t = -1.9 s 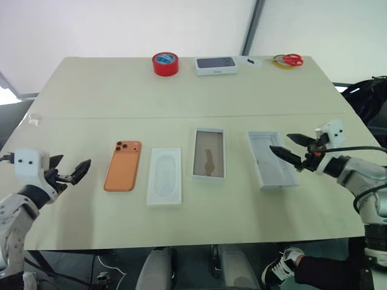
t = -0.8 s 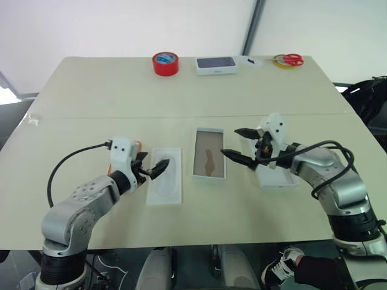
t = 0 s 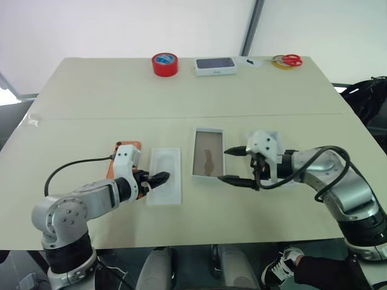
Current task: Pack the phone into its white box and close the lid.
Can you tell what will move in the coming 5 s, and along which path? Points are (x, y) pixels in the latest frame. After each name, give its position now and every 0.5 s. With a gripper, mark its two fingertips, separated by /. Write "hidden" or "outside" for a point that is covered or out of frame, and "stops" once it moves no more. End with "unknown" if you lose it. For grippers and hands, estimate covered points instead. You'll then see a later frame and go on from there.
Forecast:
white insert tray: (165, 176) (165, 172) (158, 158) (147, 143) (175, 149) (198, 161) (198, 163) (196, 163) (195, 162) stops
white box base with brown interior: (209, 154) (209, 154) (210, 154) (196, 164) (199, 164) (199, 164) (198, 164) (196, 164) (195, 163) stops
left gripper: (170, 174)/(149, 173) (160, 168)/(152, 178) (147, 155)/(144, 169) (135, 141)/(129, 155) (163, 147)/(159, 158) (187, 157)/(186, 164) (184, 151)/(176, 155) (148, 161)/(128, 155) (150, 192)/(134, 175) (146, 188)/(128, 174) (116, 164)/(93, 166)
right gripper: (217, 177)/(224, 152) (205, 188)/(210, 162) (202, 183)/(205, 172) (193, 193)/(195, 188) (206, 175)/(209, 150) (216, 170)/(222, 147) (211, 162)/(217, 144) (196, 148)/(197, 146) (189, 150)/(190, 148) (183, 150)/(184, 147) (149, 162)/(150, 159)

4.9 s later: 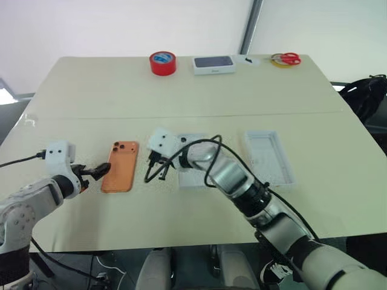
orange phone: (120, 166) (135, 165) (143, 165) (146, 165) (147, 163) (152, 149) (177, 145) (196, 151) (199, 156) (200, 157) (201, 158)
left gripper: (111, 164)/(86, 166) (139, 163)/(118, 167) (152, 164)/(132, 174) (155, 164)/(135, 179) (147, 159)/(138, 168) (147, 147)/(143, 153) (171, 142)/(168, 148) (190, 148)/(187, 153) (200, 147)/(197, 152) (180, 145)/(177, 150) (158, 151)/(156, 155)
right gripper: (149, 161)/(150, 158) (149, 165)/(150, 163) (151, 168)/(152, 166) (154, 170)/(154, 168) (155, 171)/(155, 168) (173, 154)/(174, 152) (209, 145)/(210, 144) (226, 149)/(227, 148) stops

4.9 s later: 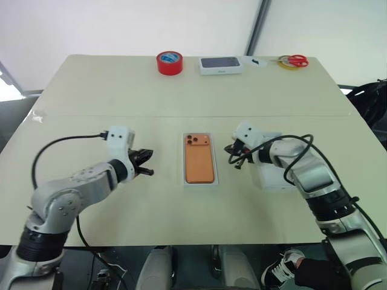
orange phone: (199, 158) (210, 158) (220, 158) (250, 170) (258, 175) (256, 175) (255, 177) (253, 179) stops
white box base with brown interior: (200, 160) (210, 160) (220, 160) (250, 173) (257, 177) (256, 177) (255, 179) (253, 181) stops
white box lid with orange phone picture: (275, 160) (276, 160) (278, 161) (289, 161) (293, 161) (293, 161) (293, 161) (293, 161) (293, 161) (293, 160) (288, 152)
left gripper: (153, 150)/(151, 155) (178, 155)/(176, 158) (204, 159)/(202, 161) (235, 178)/(233, 180) (239, 182)/(238, 184) (231, 175)/(230, 176) (232, 173)/(230, 175) (231, 170)/(230, 172) (220, 166)/(218, 168) (205, 169)/(203, 171) (203, 184)/(201, 186)
right gripper: (224, 149)/(226, 147) (230, 156)/(231, 154) (236, 163)/(237, 160) (258, 170)/(259, 168) (260, 166)/(261, 164) (266, 160)/(267, 158) (271, 172)/(272, 170) (270, 179)/(272, 177) (271, 174)/(276, 166) (275, 164)/(287, 151) (273, 158)/(284, 149)

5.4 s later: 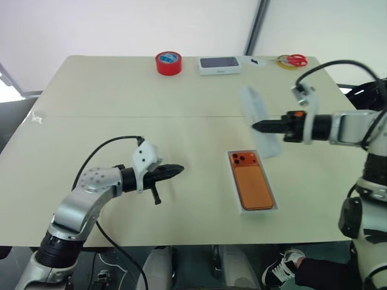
white box lid with orange phone picture: (261, 122) (211, 159) (226, 168) (242, 168) (242, 171) (248, 174) (255, 178) (256, 180) stops
left gripper: (184, 167)/(183, 169) (177, 158)/(175, 160) (215, 159)/(214, 162) (232, 161)/(230, 163) (217, 157)/(215, 159) (226, 172)/(225, 173) (234, 178)/(232, 180) (233, 171)/(232, 173) (233, 161)/(231, 163) (227, 162)/(225, 164) (150, 139)/(148, 141)
right gripper: (252, 126)/(254, 127) (206, 163)/(208, 164) (228, 161)/(230, 163) (264, 147)/(266, 148) (267, 159)/(269, 157) (265, 167)/(267, 164) (270, 176)/(271, 173) (278, 177)/(280, 175) (283, 179)/(285, 177) (270, 185)/(271, 183) (279, 132)/(281, 130)

